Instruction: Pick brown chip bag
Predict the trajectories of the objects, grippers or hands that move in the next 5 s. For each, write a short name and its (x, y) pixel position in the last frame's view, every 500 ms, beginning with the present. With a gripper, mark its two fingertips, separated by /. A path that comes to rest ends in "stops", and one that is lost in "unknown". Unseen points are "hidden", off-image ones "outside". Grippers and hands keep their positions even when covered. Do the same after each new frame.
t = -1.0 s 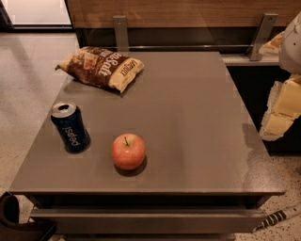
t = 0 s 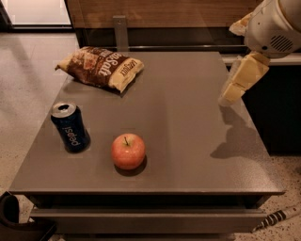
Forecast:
brown chip bag: (100, 68) (100, 68) (100, 68) (100, 68) (100, 68) (100, 68) (99, 68) (98, 69) (96, 69) (94, 68) (93, 67)
robot gripper: (224, 103)/(230, 29) (170, 82)/(191, 22) (143, 75)/(170, 22) (130, 70)/(160, 21) (122, 62)/(150, 16) (113, 61)/(140, 20) (105, 68)/(131, 28) (97, 78)/(122, 38) (89, 88)/(113, 49) (91, 85)/(106, 60) (92, 83)/(102, 66)

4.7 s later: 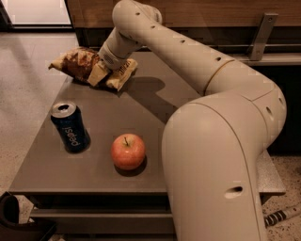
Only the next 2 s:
brown chip bag: (94, 68) (93, 67) (94, 64) (94, 61) (95, 57)
robot gripper: (92, 84)/(103, 64) (92, 83)/(102, 66) (94, 79)/(103, 64) (96, 73)/(105, 60) (98, 68)/(107, 56)

